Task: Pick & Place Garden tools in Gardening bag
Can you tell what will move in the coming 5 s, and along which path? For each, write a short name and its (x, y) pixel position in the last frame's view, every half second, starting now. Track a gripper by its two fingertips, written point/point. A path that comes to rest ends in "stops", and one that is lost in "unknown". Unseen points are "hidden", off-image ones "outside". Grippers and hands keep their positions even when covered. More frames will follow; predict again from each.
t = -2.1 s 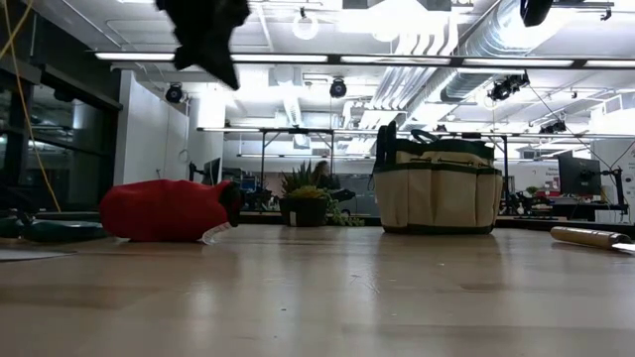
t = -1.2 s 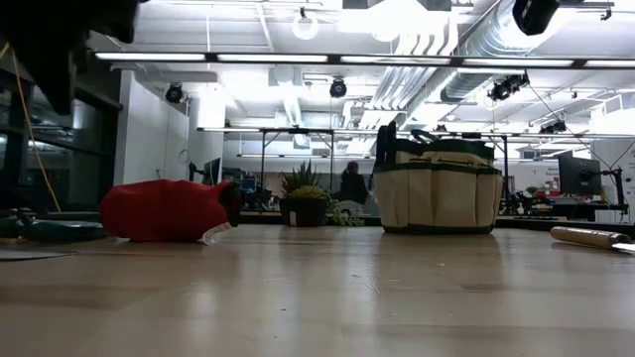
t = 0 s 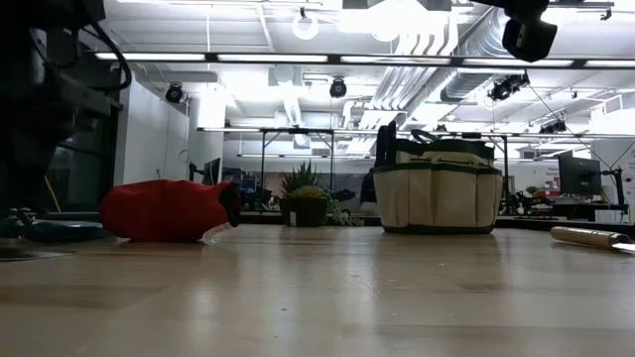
green-handled pruning shears: (48, 227) (48, 227) (48, 227) (49, 227) (56, 210) (100, 139) (182, 82) (268, 40) (332, 30) (338, 22) (345, 13)
red rolled gardening gloves: (170, 211) (170, 211) (170, 211) (170, 211) (180, 210) (194, 211) stops
robot's left gripper: outside/(25, 203) (9, 223)/(44, 218) outside/(28, 240) outside outside (54, 153)/(60, 149) (144, 89)/(150, 83) (264, 56)/(268, 48) (334, 28)/(337, 21) (346, 6)/outside (345, 3)/outside

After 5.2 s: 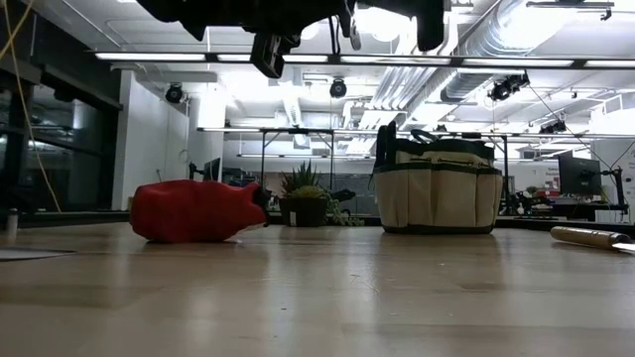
green-handled pruning shears: (347, 10) (347, 12) (348, 10) (347, 10) (346, 10) (345, 12) (347, 16) (352, 24) (383, 17) (429, 16) (454, 52)
robot's left gripper: (345, 3)/outside (343, 5)/outside (342, 4)/outside (342, 4)/outside (342, 6)/outside (342, 5)/outside (341, 13)/outside (338, 20)/outside (330, 44)/(335, 17) (332, 69)/(338, 46) (330, 72)/(337, 53)
robot's right gripper: outside outside outside outside outside outside outside (331, 1)/outside outside outside (455, 56)/(457, 57)

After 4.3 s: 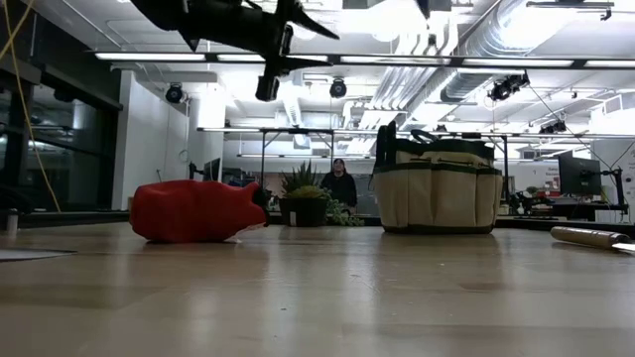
green-handled pruning shears: (419, 2) (444, 38) (469, 74) (477, 100) (473, 119) (467, 130) (459, 130) (454, 130) (454, 128) (461, 115) (476, 106)
robot's left gripper: (333, 64)/(339, 40) (331, 72)/(338, 50) (327, 77)/(334, 60) (318, 87)/(322, 70) (314, 93)/(318, 77) (310, 99)/(313, 84) (309, 101)/(312, 86) (310, 96)/(311, 79) (309, 90)/(310, 70) stops
robot's right gripper: outside (448, 38)/(449, 39) (467, 73)/(470, 73) (487, 92)/(490, 92) (460, 114)/(462, 113) (448, 126)/(450, 126) (437, 126)/(439, 127) (431, 122)/(432, 123) (431, 119)/(432, 121) (450, 108)/(450, 109) (458, 105)/(458, 107)

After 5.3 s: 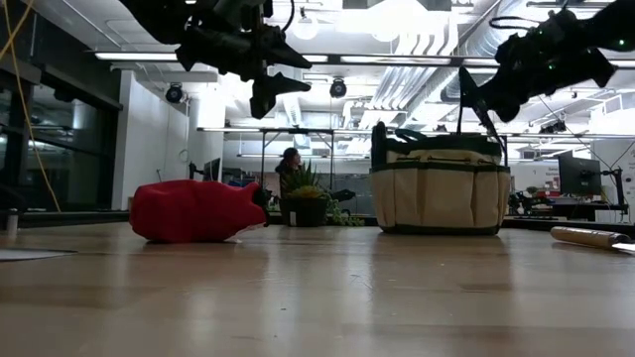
green-handled pruning shears: (478, 108) (475, 114) (469, 120) (467, 124) hidden hidden hidden hidden hidden hidden hidden
robot's left gripper: (310, 88)/(311, 68) (310, 87)/(311, 67) (309, 86)/(310, 65) (309, 85)/(310, 64) (309, 86)/(310, 64) (309, 86)/(310, 65) (309, 85)/(309, 64) (307, 87)/(307, 66) (291, 94)/(289, 73) (267, 120)/(267, 100) (242, 146)/(246, 131)
robot's right gripper: (462, 100)/(461, 102) (461, 107)/(461, 109) (452, 111)/(452, 113) (452, 113)/(451, 117) (451, 111)/(451, 111) (434, 104)/(434, 104) (439, 112)/(439, 112) (445, 112)/(445, 112) (442, 106)/(443, 106) (442, 99)/(442, 99) (442, 98)/(442, 98)

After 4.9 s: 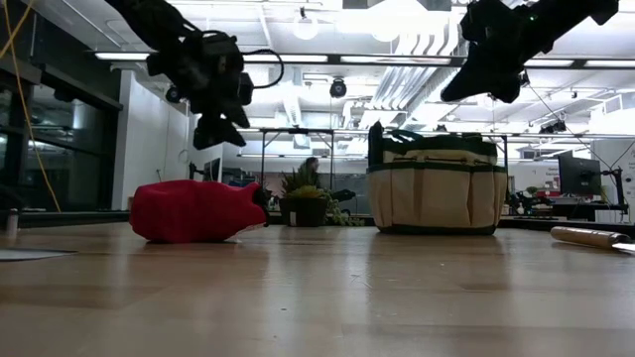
red rolled gardening gloves: (197, 211) (197, 211) (197, 211) (197, 211) (197, 211) (197, 211) (197, 211) (197, 211) (197, 211) (196, 210) (238, 175)
robot's left gripper: (244, 144)/(248, 128) (245, 146)/(250, 132) (242, 148)/(246, 134) (230, 149)/(233, 133) (222, 153)/(223, 138) (208, 152)/(209, 138) (207, 154)/(208, 144) (211, 174)/(208, 161) (202, 207)/(194, 199) (196, 223)/(189, 218) (211, 209)/(210, 207)
robot's right gripper: (442, 98)/(442, 98) (444, 99)/(444, 100) (445, 100)/(445, 101) (445, 101)/(446, 101) (456, 105)/(456, 105) (468, 99)/(468, 99) (483, 87)/(483, 88) (496, 79)/(496, 80) (507, 76)/(507, 76) stops

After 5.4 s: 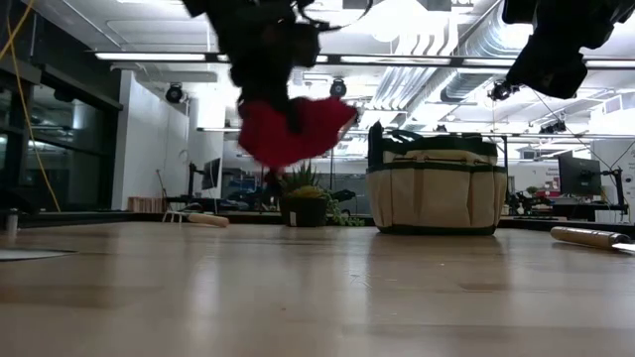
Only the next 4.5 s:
red rolled gardening gloves: (295, 129) (333, 98) (377, 79) (411, 85) (418, 101) (422, 106) (426, 112) (431, 125) (433, 137) (431, 150)
robot's left gripper: (292, 139)/(293, 136) (335, 82)/(336, 80) (378, 89)/(379, 87) (416, 98)/(417, 97) (419, 113)/(421, 112) (418, 115)/(419, 115) (421, 135)/(423, 135) (417, 135)/(425, 135) (412, 140)/(422, 140) (412, 135)/(424, 133)
robot's right gripper: (509, 80)/(509, 80) (495, 85)/(495, 85) (483, 90)/(483, 90) (498, 82)/(498, 82) stops

